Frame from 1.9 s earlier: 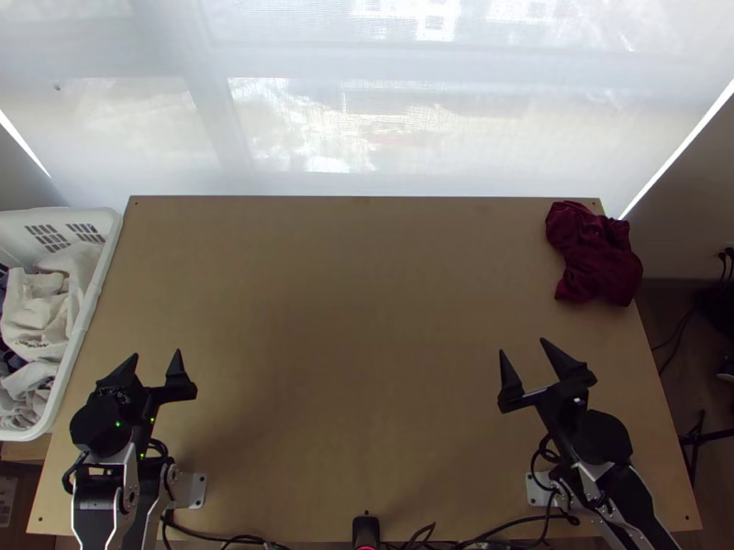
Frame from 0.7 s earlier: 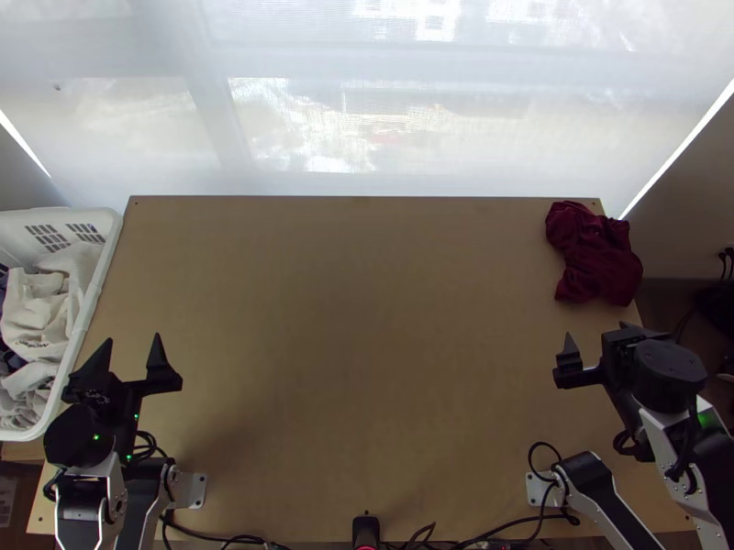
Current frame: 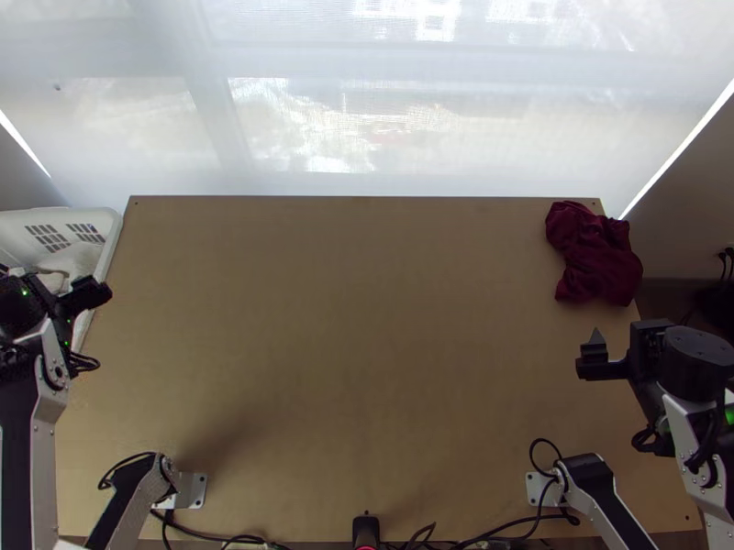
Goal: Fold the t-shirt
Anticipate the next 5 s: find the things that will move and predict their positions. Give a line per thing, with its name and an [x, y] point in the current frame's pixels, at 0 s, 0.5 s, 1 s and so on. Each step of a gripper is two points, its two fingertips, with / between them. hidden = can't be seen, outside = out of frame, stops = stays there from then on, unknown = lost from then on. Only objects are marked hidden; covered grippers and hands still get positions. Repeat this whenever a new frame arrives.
white printed t-shirt: [44, 307] [44, 307] [44, 307] [44, 308] [44, 309] [44, 299] [49, 245] [111, 198] [259, 225] [374, 300] [415, 353]
robot's left gripper: [36, 298]/[85, 277] [31, 312]/[65, 284] [11, 331]/[39, 302] [22, 354]/[47, 327] [34, 354]/[50, 339] [34, 327]/[34, 327] outside [8, 57]/[8, 57] [229, 94]/[229, 94] [449, 206]/[449, 206] [462, 304]/[462, 304]
robot's right gripper: [590, 328]/[652, 321] [599, 331]/[661, 326] [599, 338]/[661, 332] [598, 343]/[660, 335] [599, 347]/[660, 339] [599, 346]/[661, 338] [596, 343]/[657, 335] [598, 346]/[660, 338] [604, 362]/[666, 355] [616, 379]/[681, 376] [623, 385]/[690, 383]

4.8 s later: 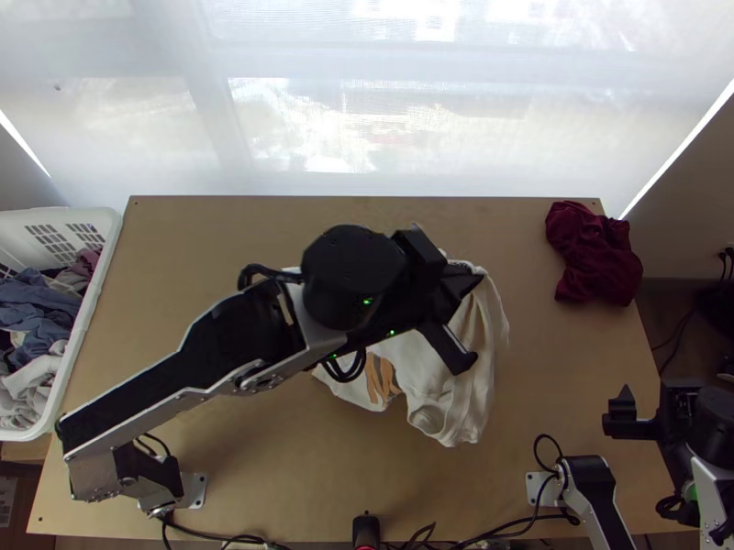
white printed t-shirt: [417, 346] [413, 363] [411, 370] stops
robot's left gripper: [485, 278]/[485, 278] [394, 290]/[411, 308] [290, 279]/[319, 299] [213, 276]/[246, 287] [202, 278]/[235, 287] [206, 273]/[238, 281] stops
robot's right gripper: [621, 385]/[687, 384] [622, 371]/[689, 363] [561, 341]/[612, 309] [490, 388]/[509, 339] [463, 432]/[465, 383] [457, 465]/[451, 416] [472, 489]/[461, 439] [470, 488]/[459, 439] [459, 465]/[454, 425] [466, 452]/[464, 427] [468, 448]/[467, 441]

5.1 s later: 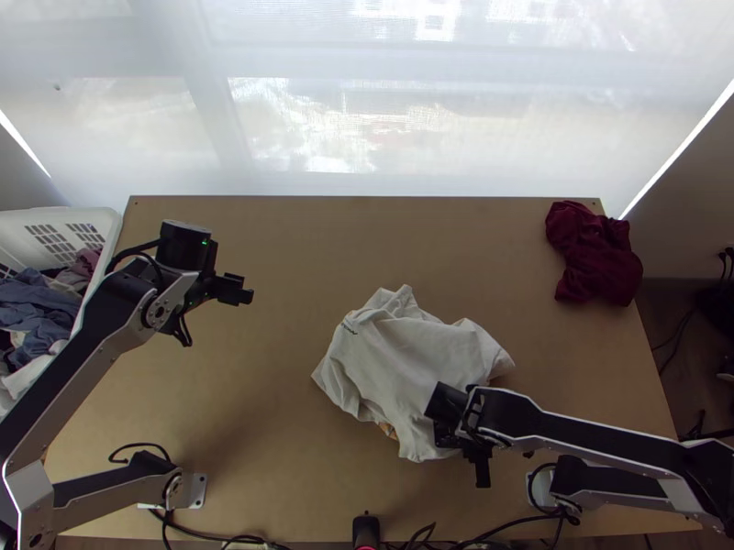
white printed t-shirt: [411, 371] [407, 367] [400, 346] [396, 325] [396, 307] [398, 307] [394, 305] [375, 290] [355, 275] [317, 264] [203, 269]
robot's left gripper: [201, 272]/[234, 281] [200, 269]/[233, 278] [208, 262]/[242, 272] [234, 268]/[266, 281] [307, 282]/[333, 304] [338, 313]/[362, 346] [345, 332]/[366, 368] [362, 334]/[362, 334] [313, 260]/[313, 260] [189, 160]/[189, 160] outside
robot's right gripper: [466, 446]/[466, 442] [451, 398]/[451, 397] [433, 289]/[433, 288] [428, 192]/[429, 191] [439, 176]/[439, 174] [439, 176]/[440, 175] [437, 178]/[437, 177] [446, 179]/[447, 177] [463, 166]/[464, 165] [424, 133]/[425, 131] [329, 133]/[330, 132]

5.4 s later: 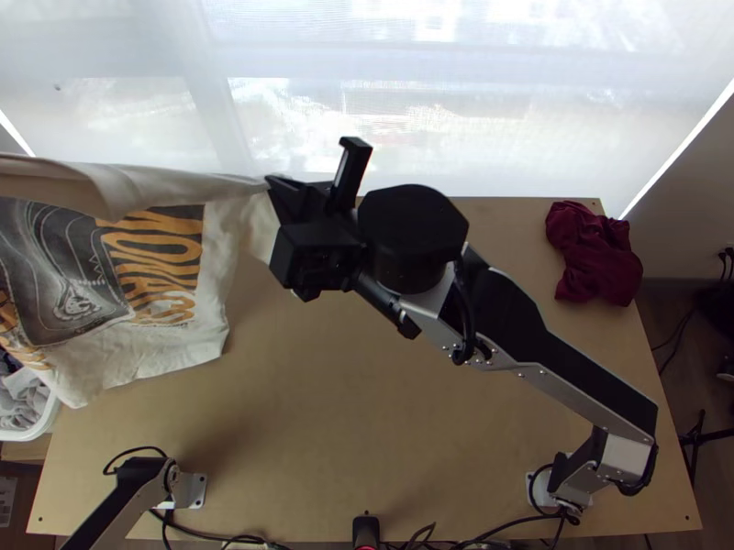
white printed t-shirt: [112, 273] [143, 290] [253, 271] [341, 281] [356, 293] [370, 305] [374, 307] stops
robot's left gripper: outside outside [235, 80]/[235, 80] [444, 141]/[444, 141] [423, 168]/[442, 178] [380, 199]/[413, 226] [344, 266]/[374, 299] [274, 277]/[311, 312] [232, 311]/[264, 340] [221, 314]/[256, 331] [235, 316]/[268, 322]
robot's right gripper: [257, 180]/[258, 178] [278, 274]/[278, 273] [380, 311]/[380, 309] [446, 331]/[446, 330] [465, 340]/[465, 339] [476, 343]/[477, 341] [483, 340]/[484, 339] [485, 334]/[485, 333] [490, 326]/[490, 325] [494, 321]/[495, 320] [497, 320]/[498, 319]

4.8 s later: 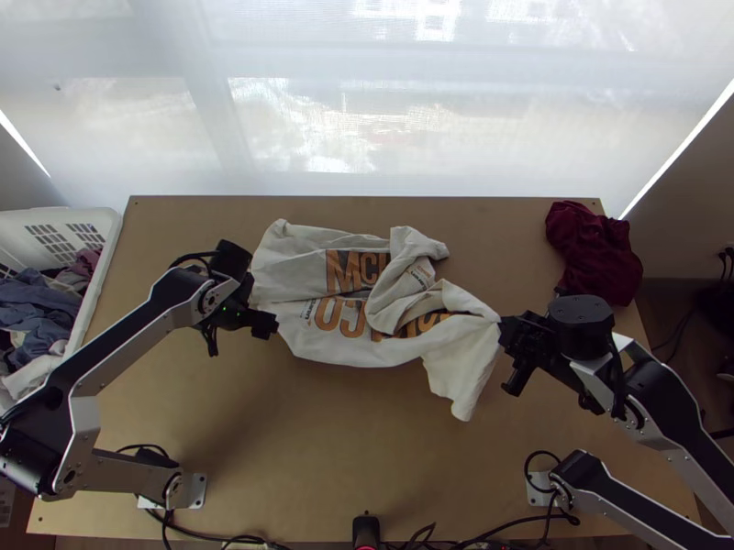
white printed t-shirt: [377, 306] [379, 305] [379, 303] [379, 302] [378, 300] [363, 278] [352, 267] [362, 297] stops
robot's left gripper: [231, 322]/[266, 331] [239, 310]/[269, 312] [238, 321]/[265, 324] [253, 317]/[264, 318] [238, 297]/[238, 297] [178, 231]/[178, 231] [145, 226]/[145, 226] [210, 231]/[210, 231] [257, 219]/[257, 219] [275, 217]/[297, 219] [256, 240]/[287, 243]
robot's right gripper: [496, 320]/[497, 319] [499, 319]/[500, 318] [501, 317]/[502, 316] [501, 315]/[501, 314] [506, 303]/[506, 302] [521, 230]/[522, 229] [540, 211]/[541, 210] [501, 252]/[501, 251] [499, 248]/[499, 247] [514, 252]/[521, 245] [502, 269]/[537, 242]

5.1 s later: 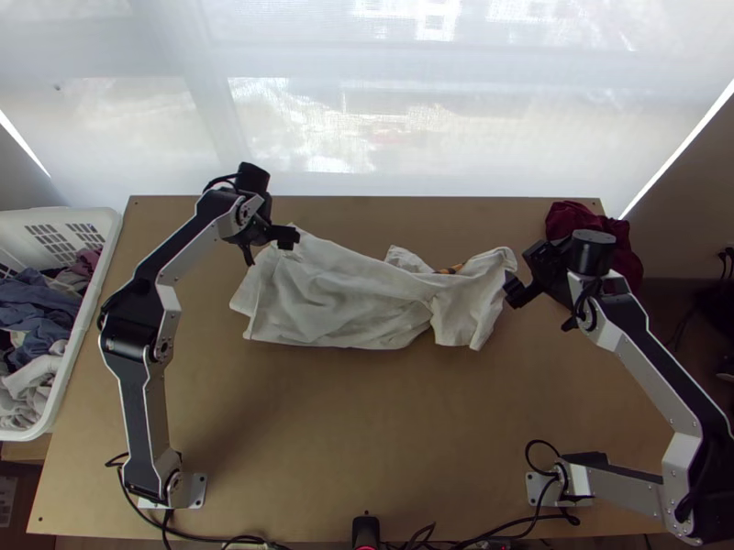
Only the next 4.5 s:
robot's left gripper: [257, 242]/[289, 246] [261, 245]/[290, 247] [266, 241]/[281, 241] [260, 241]/[280, 241] [258, 242]/[278, 242] [268, 247]/[288, 248] [278, 238]/[278, 238] [277, 241]/[277, 241] [271, 251]/[271, 251] [261, 258]/[261, 258]
robot's right gripper: [503, 271]/[538, 243] [506, 275]/[543, 247] [507, 279]/[543, 252] [509, 283]/[545, 256] [510, 286]/[546, 259] [511, 284]/[547, 256] [487, 310]/[519, 277] [459, 354]/[483, 316] [444, 369]/[462, 331] [438, 352]/[447, 332]

